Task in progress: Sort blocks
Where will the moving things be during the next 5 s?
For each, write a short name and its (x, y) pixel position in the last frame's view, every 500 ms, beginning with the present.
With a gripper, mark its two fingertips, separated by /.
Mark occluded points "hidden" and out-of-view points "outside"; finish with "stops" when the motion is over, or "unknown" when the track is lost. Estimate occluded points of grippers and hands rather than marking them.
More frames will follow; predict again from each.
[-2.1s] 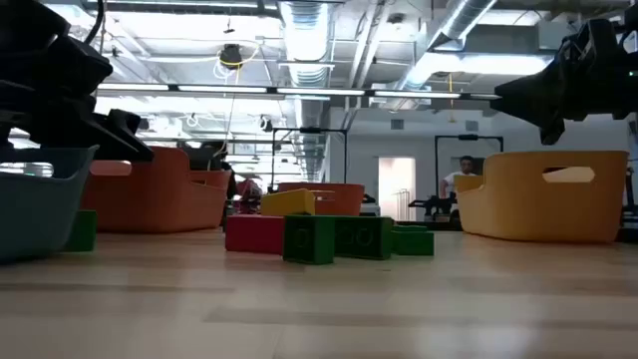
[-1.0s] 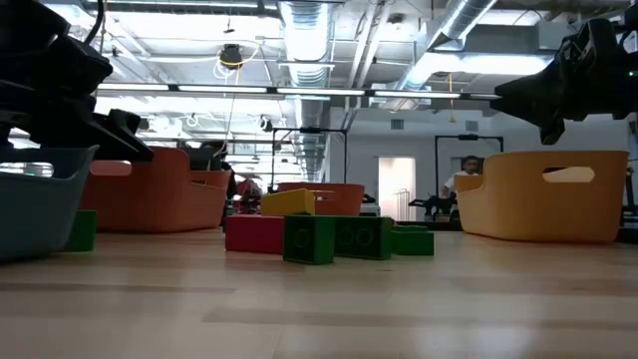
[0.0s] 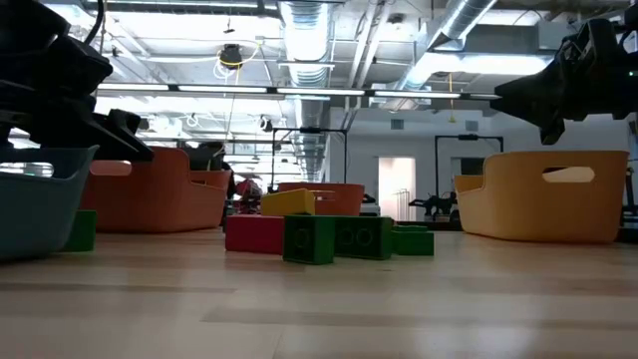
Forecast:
yellow block: (287, 203) (287, 203) (287, 203) (287, 203) (287, 203) (287, 203) (287, 203) (286, 204) (285, 200) (312, 159) (446, 136)
robot's left gripper: (151, 159)/(138, 159) (151, 159)/(138, 159) (150, 160)/(141, 153) (153, 158)/(146, 149) (173, 105)/(165, 96) (170, 98)/(163, 87) (158, 97)/(148, 85) (153, 112)/(143, 102) (148, 122)/(137, 114) (147, 124)/(136, 116) (152, 127)/(143, 122)
robot's right gripper: (494, 97)/(491, 109) (494, 97)/(491, 109) (493, 93)/(490, 105) (498, 75)/(493, 86) (423, 88)/(422, 95) (308, 121)/(320, 129) (266, 168)/(291, 170) (268, 199)/(293, 200) (283, 209)/(297, 208) (309, 144)/(316, 146) (483, 128)/(492, 126)

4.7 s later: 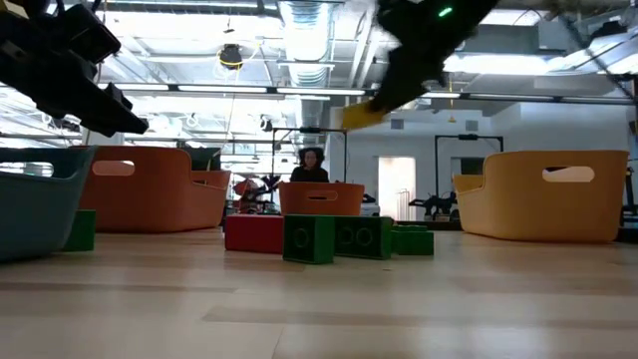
yellow block: (365, 115) (500, 151) hidden hidden (494, 127) hidden hidden hidden hidden hidden hidden
robot's left gripper: (146, 128)/(135, 121) (153, 127)/(143, 122) (155, 123)/(145, 119) (191, 62)/(192, 63) (195, 71)/(201, 63) (226, 45)/(235, 35) (268, 20)/(277, 10) (264, 25)/(271, 16) (245, 51)/(249, 43) (188, 100)/(187, 90) (227, 161)/(227, 156)
robot's right gripper: (377, 111)/(383, 114) (504, 147)/(513, 144) (532, 168)/(539, 167) (506, 170)/(513, 170) (507, 139)/(516, 144) (520, 117)/(527, 121) (520, 133)/(526, 135) (521, 181)/(529, 181) (508, 177)/(534, 181) (401, 48)/(418, 69) (397, 30)/(408, 51)

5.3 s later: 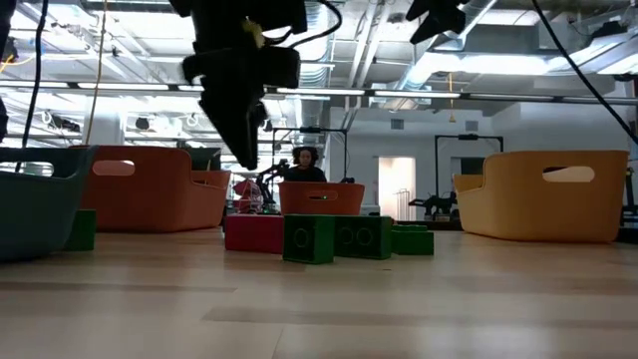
red block: hidden hidden (224, 226) (227, 198) (231, 163) (234, 128) hidden hidden hidden hidden hidden
robot's left gripper: (253, 169)/(246, 167) (263, 204)/(231, 210) (242, 207)/(207, 210) (244, 211)/(212, 212) (222, 234)/(205, 236) (234, 137)/(232, 135) (161, 177)/(169, 174) (153, 198)/(176, 195) (218, 130)/(232, 121) (267, 112)/(277, 93) (274, 151)/(264, 124)
robot's right gripper: (406, 22)/(411, 44) (410, 12)/(412, 37) (408, 11)/(412, 36) (405, 9)/(410, 35) (400, 5)/(405, 31) (403, 12)/(408, 37) (399, 9)/(405, 35) (398, 9)/(405, 35) (400, 22)/(407, 44) (423, 4)/(429, 26) (437, 11)/(440, 33)

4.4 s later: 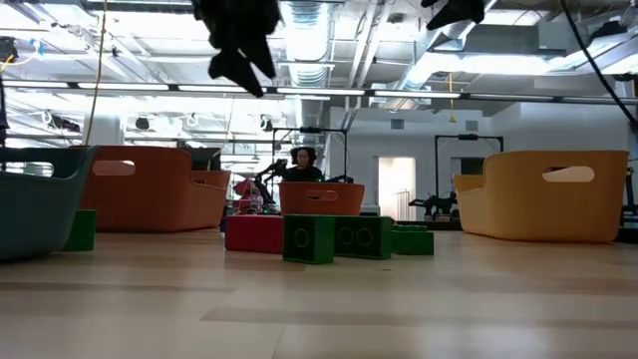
red block: (256, 233) (256, 233) (256, 233) (255, 232) (253, 231) (241, 185) (191, 155) hidden hidden hidden hidden
robot's left gripper: (262, 99)/(273, 82) (280, 132)/(274, 103) (285, 203)/(278, 195) (265, 236)/(248, 235) (260, 231)/(254, 231) (258, 146)/(257, 142) (187, 138)/(192, 137) (154, 185)/(165, 185) (202, 128)/(221, 122) (211, 71)/(226, 59) (208, 68)/(220, 56)
robot's right gripper: (420, 6)/(427, 28) (436, 12)/(441, 34) (436, 2)/(437, 25) outside/(441, 17) outside/(441, 17) outside/(437, 14) outside/(433, 12) outside/(420, 18) (430, 22)/(408, 59) (374, 128)/(382, 163) (353, 222)/(376, 230)

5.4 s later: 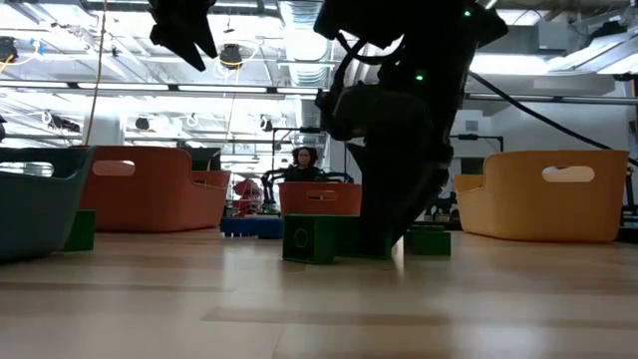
long green block: (360, 237) (336, 142) (334, 106) (336, 166) hidden hidden hidden hidden hidden hidden hidden
robot's left gripper: (204, 70)/(215, 59) (211, 66)/(212, 52) (241, 67)/(248, 52) (249, 85)/(265, 71) (248, 87)/(264, 74) (260, 119)/(273, 96) (250, 190)/(269, 178) (244, 207)/(258, 202) (240, 221)/(252, 219) (231, 231)/(242, 230) (230, 225)/(235, 224)
robot's right gripper: (361, 249)/(378, 249) (341, 156)/(347, 160) (335, 112)/(342, 116) (344, 177)/(347, 179) (330, 173)/(338, 177) (360, 85)/(367, 95) (387, 81)/(395, 92) (382, 73)/(389, 86) stops

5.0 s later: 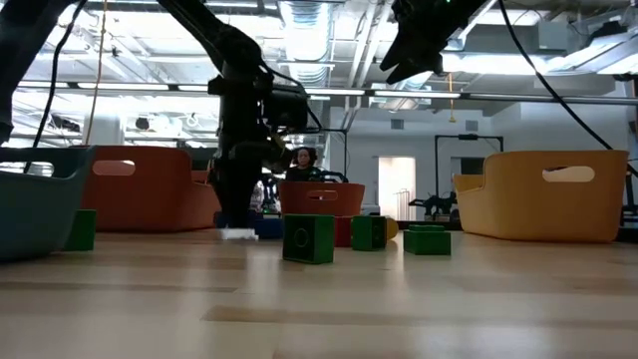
robot's left gripper: (230, 225)/(235, 224) (238, 105)/(242, 93) outside outside outside outside (5, 58)/(11, 14) (66, 138)/(43, 124) (92, 184)/(52, 175) (72, 218)/(27, 211) (71, 235)/(30, 233)
robot's right gripper: (380, 70)/(387, 83) (381, 74)/(389, 85) (384, 79)/(394, 88) (377, 70)/(386, 79) (379, 70)/(389, 80) (378, 68)/(387, 78) (376, 66)/(386, 76) (371, 59)/(380, 70) stops

